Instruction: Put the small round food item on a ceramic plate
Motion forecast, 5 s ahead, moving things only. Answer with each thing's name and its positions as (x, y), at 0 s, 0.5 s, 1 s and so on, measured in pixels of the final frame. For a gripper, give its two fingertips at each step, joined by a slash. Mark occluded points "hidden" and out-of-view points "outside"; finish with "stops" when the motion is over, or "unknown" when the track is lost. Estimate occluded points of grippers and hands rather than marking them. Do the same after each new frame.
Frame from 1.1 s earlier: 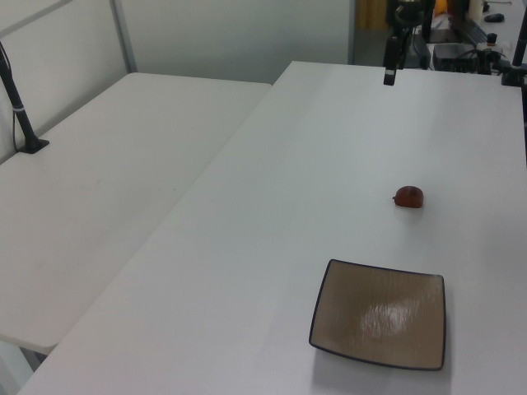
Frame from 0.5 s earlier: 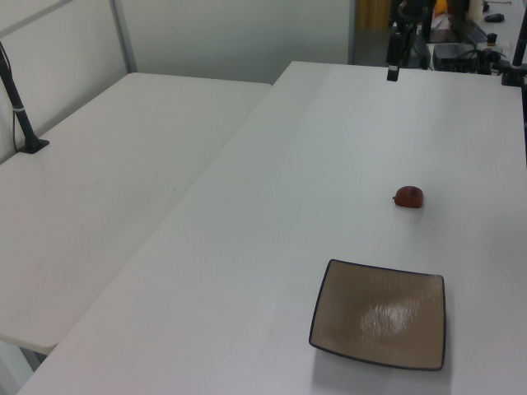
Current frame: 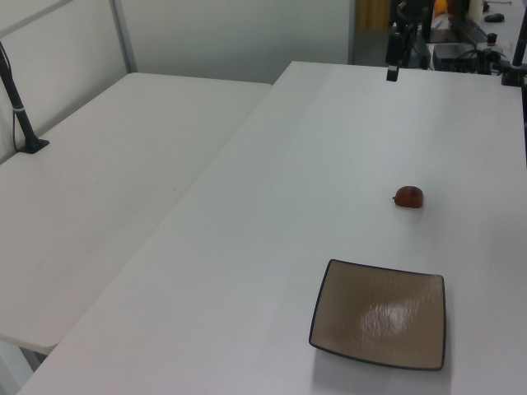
small reddish-brown food item: (408, 197) (408, 197) (408, 197) (408, 197) (408, 197) (408, 198) (407, 193) (399, 182) (390, 195) (384, 224) (377, 274)
gripper: (404, 67)/(393, 81) (401, 85)/(391, 100) (409, 132)/(403, 150) (414, 164)/(410, 184) (412, 183)/(408, 203) (412, 193)/(410, 204) (411, 195)/(409, 201) (403, 176)/(401, 182) (388, 188)/(385, 194) (389, 221)/(387, 229) (382, 260)/(380, 271)

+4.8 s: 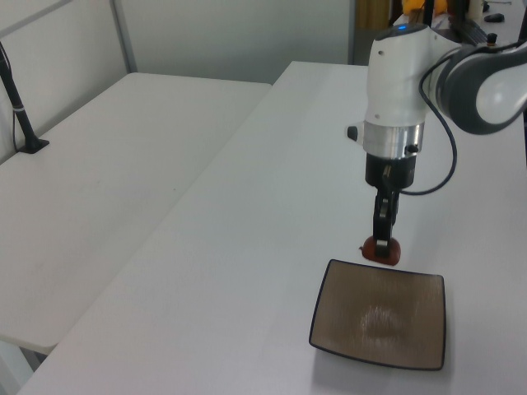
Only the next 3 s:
small reddish-brown food item: (381, 250) (368, 321) (356, 312) stops
gripper: (385, 246)/(382, 255) (385, 265)/(380, 285) (384, 259)/(378, 284) (390, 243)/(386, 270) (409, 171)/(407, 199) (403, 88)/(387, 108) (408, 66)/(392, 78)

